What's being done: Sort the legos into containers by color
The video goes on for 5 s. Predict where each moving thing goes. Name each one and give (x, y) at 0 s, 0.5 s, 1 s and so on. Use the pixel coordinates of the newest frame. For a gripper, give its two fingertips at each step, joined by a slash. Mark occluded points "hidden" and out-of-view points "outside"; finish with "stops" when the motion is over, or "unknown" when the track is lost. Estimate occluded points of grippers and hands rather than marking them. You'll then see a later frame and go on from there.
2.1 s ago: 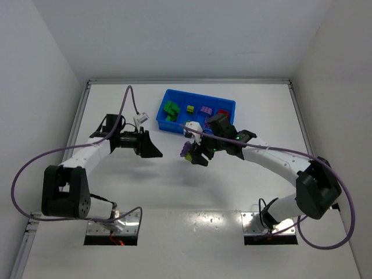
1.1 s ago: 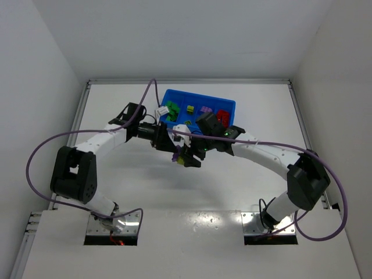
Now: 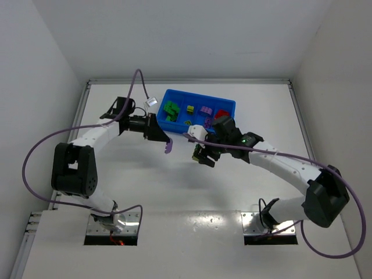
purple rounded lego: (169, 146) (194, 114) (202, 118) (207, 120) (207, 120) (207, 120) (207, 120) hidden hidden hidden (207, 120)
small lime lego: (196, 157) (218, 150) (222, 147) (221, 148) (208, 150) (200, 150) (197, 149) (195, 152) (193, 155) (193, 153) (190, 156)
green lego: (198, 152) hidden hidden hidden (207, 143) (203, 142) (199, 142) (198, 144) (198, 146) stops
long lime lego: (200, 156) (223, 150) (227, 147) (226, 148) (213, 148) (205, 147) (202, 146) (200, 149) (199, 151) (200, 149) (203, 152)
robot's left gripper: (170, 139)/(171, 140) (193, 105)/(197, 108) (200, 111)/(204, 113) (200, 111)/(209, 115) (196, 131)/(200, 138) (192, 139)/(195, 148) (193, 137)/(195, 150) (198, 139)/(199, 153) (200, 140)/(201, 151) (201, 144)/(201, 149) (198, 148)/(198, 153)
robot's right gripper: (200, 161)/(203, 147) (221, 154)/(229, 143) (224, 151)/(233, 141) (223, 153)/(231, 142) (211, 156)/(215, 143) (203, 155)/(204, 143) (200, 156)/(200, 147) (199, 156)/(198, 148) (197, 160)/(195, 151) (197, 158)/(196, 149) (202, 160)/(201, 151)

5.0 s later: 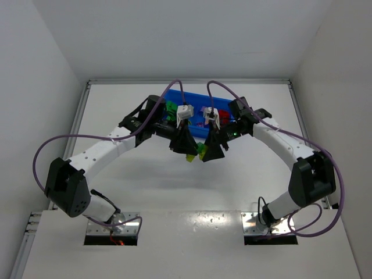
small lime lego: (190, 156) (188, 136) (186, 116) (186, 114) (186, 114) hidden hidden (185, 113) stops
green lego: (201, 147) (210, 147) (220, 147) (220, 145) (206, 143) (199, 142) (198, 143) (187, 127) (175, 118) (172, 117) (172, 118)
long lime lego: (203, 152) (213, 152) (223, 152) (223, 150) (210, 148) (203, 148) (202, 149) (206, 156) (210, 154) (210, 148) (195, 119)
robot's left gripper: (198, 148)/(198, 153) (194, 125)/(197, 130) (188, 106)/(193, 108) (186, 107)/(197, 112) (193, 123)/(193, 130) (196, 138)/(196, 146) (198, 146)/(198, 150) (190, 135)/(190, 139) (172, 110)/(177, 113) (165, 111)/(177, 116) (158, 92)/(172, 96)
robot's right gripper: (202, 160)/(201, 151) (216, 165)/(217, 154) (221, 159)/(224, 148) (221, 158)/(223, 147) (207, 155)/(207, 145) (203, 155)/(201, 146) (201, 156)/(199, 148) (205, 162)/(203, 153) (208, 163)/(209, 152) (209, 156)/(211, 145) (194, 121)/(201, 112)

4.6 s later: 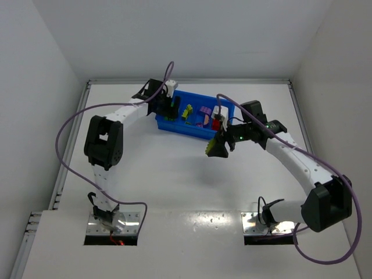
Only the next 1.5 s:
long lime lego: (210, 146) (191, 112) (187, 116) (186, 117)
robot's left gripper: (165, 112)/(177, 116) (155, 87)/(169, 93) (146, 97)/(162, 105) (141, 101)/(159, 108)
robot's right gripper: (208, 153)/(211, 142) (190, 116)/(197, 107) (186, 120)/(194, 112) (181, 117)/(191, 107)

